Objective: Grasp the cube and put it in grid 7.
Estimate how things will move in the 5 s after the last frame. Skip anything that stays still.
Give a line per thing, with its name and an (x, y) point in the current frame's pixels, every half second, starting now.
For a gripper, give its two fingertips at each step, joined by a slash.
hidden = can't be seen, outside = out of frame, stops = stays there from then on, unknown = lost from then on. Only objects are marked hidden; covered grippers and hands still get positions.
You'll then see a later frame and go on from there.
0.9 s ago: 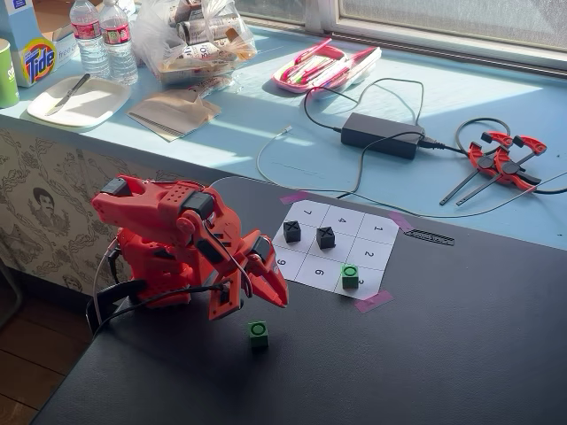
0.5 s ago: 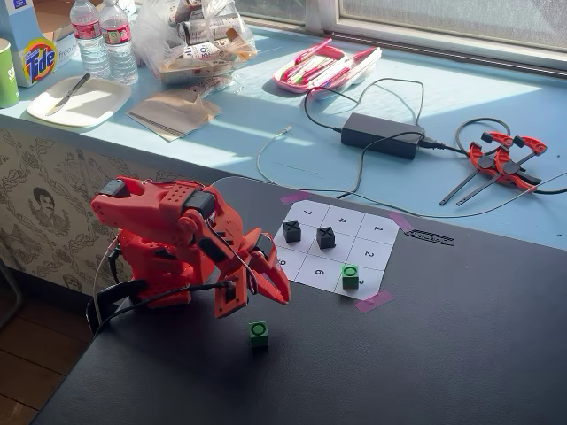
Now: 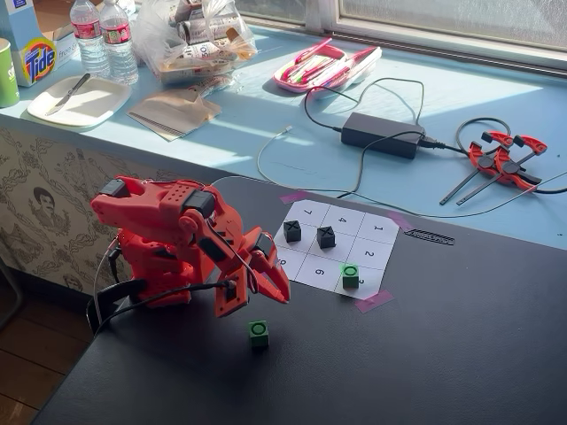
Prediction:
green cube with circle mark: (259, 335) (259, 335) (259, 335) (259, 335) (259, 335) (259, 335) hidden hidden (303, 149) (305, 171) (308, 199)
red robot gripper: (286, 304)/(289, 301) (286, 304)/(289, 301) (286, 302)/(289, 299) (278, 296)/(282, 292) (257, 289)/(280, 282) (252, 317)/(291, 304) (249, 337)/(281, 325) (257, 311)/(273, 303) (291, 185)/(299, 173) (301, 181)/(306, 168) (305, 207)/(309, 195)

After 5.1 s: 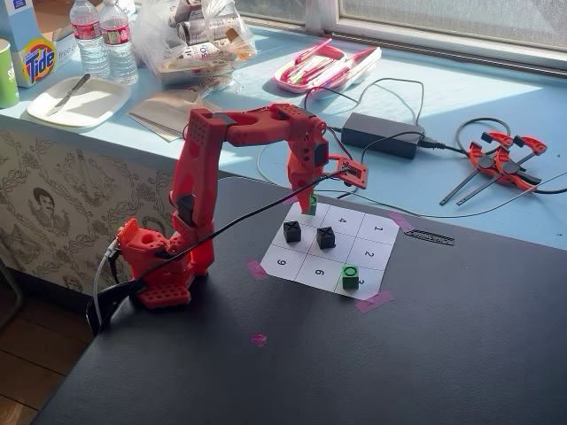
red robot gripper: (306, 212)/(309, 200) (317, 193)/(317, 184) (315, 202)/(315, 196) (293, 254)/(296, 249) (277, 296)/(281, 292) stops

